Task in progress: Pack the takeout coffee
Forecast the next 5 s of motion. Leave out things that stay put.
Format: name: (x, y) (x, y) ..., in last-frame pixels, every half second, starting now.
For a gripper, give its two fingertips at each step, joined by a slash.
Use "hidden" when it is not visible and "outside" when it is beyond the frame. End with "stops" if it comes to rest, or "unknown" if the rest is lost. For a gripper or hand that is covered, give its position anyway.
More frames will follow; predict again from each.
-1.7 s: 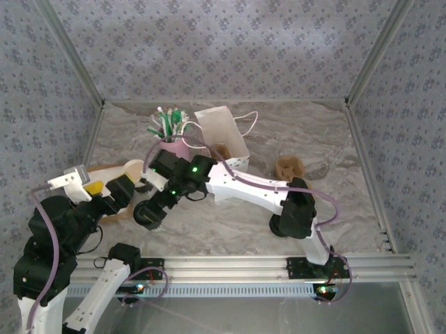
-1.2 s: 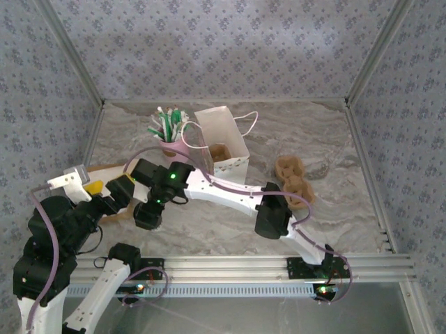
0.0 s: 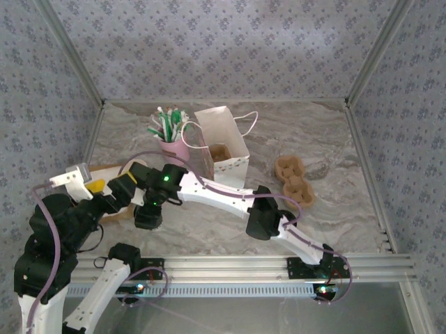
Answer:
black lidded coffee cup: (147, 216) (148, 216) (148, 216) (148, 216) (148, 216) (147, 216) (147, 216) (147, 216) (147, 216) (151, 217) (169, 221)
robot's left gripper: (105, 179)/(130, 172) (105, 178)/(130, 171) (105, 178)/(130, 171) (105, 178)/(130, 171) (95, 183)/(119, 177) (91, 184)/(115, 178) (93, 182)/(118, 175) (94, 182)/(119, 175) stops
robot's right gripper: (142, 223)/(146, 202) (141, 225)/(145, 202) (142, 224)/(146, 201) (141, 223)/(146, 200) (142, 222)/(146, 199) (138, 221)/(144, 196) (138, 222)/(144, 196) (139, 222)/(145, 200) (140, 222)/(145, 202) (141, 222)/(146, 204) (160, 225)/(169, 208)

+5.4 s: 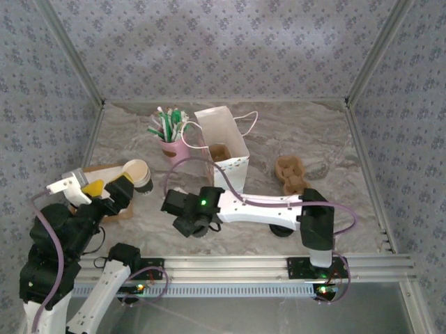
black lidded coffee cup: (197, 224) (220, 224) (222, 223) stops
robot's left gripper: (104, 180)/(127, 172) (117, 177)/(139, 168) (133, 176)/(152, 166) (144, 175)/(164, 165) (147, 176)/(166, 165) stops
robot's right gripper: (185, 225)/(198, 210) (208, 221)/(226, 211) (208, 220)/(233, 208) (213, 217)/(238, 203) (217, 216)/(240, 201) (212, 223)/(231, 207) stops

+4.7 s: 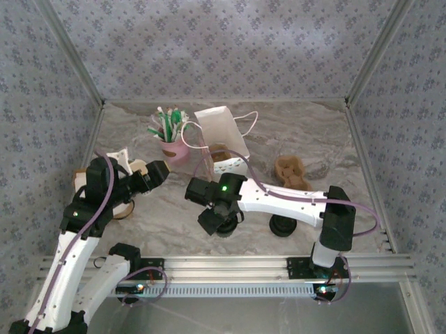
black lidded coffee cup: (224, 223) (224, 223) (224, 223) (224, 223) (224, 223) (225, 223) (231, 219) (246, 213) (257, 208) (258, 195) (256, 177)
white paper bag with handles: (223, 154) (223, 154) (223, 154) (223, 154) (223, 154) (223, 154) (223, 154) (223, 154) (224, 155) (228, 162) (233, 171)
brown pulp cup carrier: (223, 165) (223, 165) (223, 165) (223, 165) (223, 165) (223, 165) (223, 165) (223, 165) (224, 166) (228, 171) (235, 178)
robot's left gripper: (148, 175)/(167, 166) (148, 176)/(167, 166) (148, 176)/(167, 166) (148, 176)/(167, 166) (148, 176)/(167, 166) (148, 176)/(167, 166) (146, 127)/(169, 118) (180, 93)/(200, 86) (209, 101)/(228, 96) (212, 121)/(230, 116) (221, 132)/(239, 129)
robot's right gripper: (212, 225)/(230, 209) (213, 225)/(230, 210) (213, 226)/(232, 209) (214, 226)/(231, 210) (214, 226)/(231, 211) (215, 225)/(230, 212) (222, 220)/(237, 207) (239, 215)/(256, 203) (255, 209)/(273, 197) (261, 198)/(280, 186) (259, 181)/(279, 169)

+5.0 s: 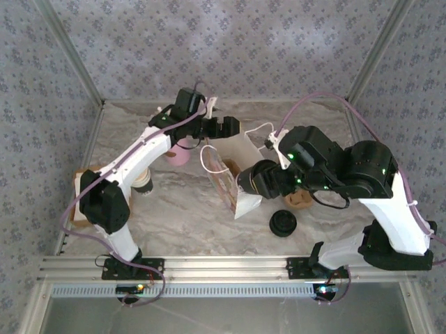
black lidded coffee cup: (256, 177) (260, 165) (255, 166) (252, 170) (251, 172) (250, 174) (249, 175) (250, 178) (250, 179) (249, 181) (249, 183)
white paper bag with handles: (233, 171) (239, 175) (240, 176) stops
robot's left gripper: (221, 132)/(239, 129) (224, 137)/(243, 135) (218, 130)/(237, 128) (208, 132)/(226, 130) (201, 136)/(219, 135) (198, 139)/(217, 137) (197, 139)/(217, 137) (195, 139)/(214, 138) (192, 144)/(211, 143) (185, 148)/(204, 147) (184, 151)/(204, 150)
robot's right gripper: (259, 180)/(279, 169) (264, 166)/(285, 156) (252, 164)/(272, 155) (246, 167)/(265, 158) (243, 169)/(262, 159) (241, 172)/(260, 162) (240, 169)/(259, 160) (242, 177)/(261, 167) (242, 178)/(260, 167) (242, 180)/(260, 170) (241, 184)/(259, 174)

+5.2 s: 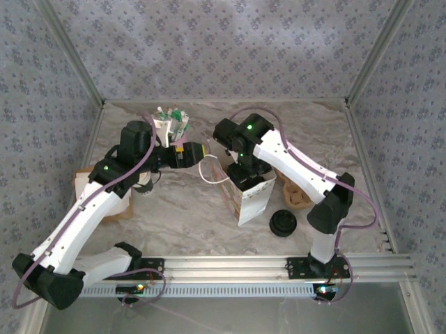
robot's left gripper: (184, 151)/(204, 150) (184, 152)/(204, 151) (184, 153)/(204, 152) (183, 153)/(203, 152) (179, 157)/(199, 155) (173, 166)/(191, 167) (178, 170)/(196, 171) stops
robot's right gripper: (241, 186)/(259, 176) (244, 191)/(261, 181) (243, 195)/(260, 185) (244, 192)/(261, 183) (243, 192)/(261, 183) (242, 192)/(259, 183) (242, 194)/(259, 185) stops

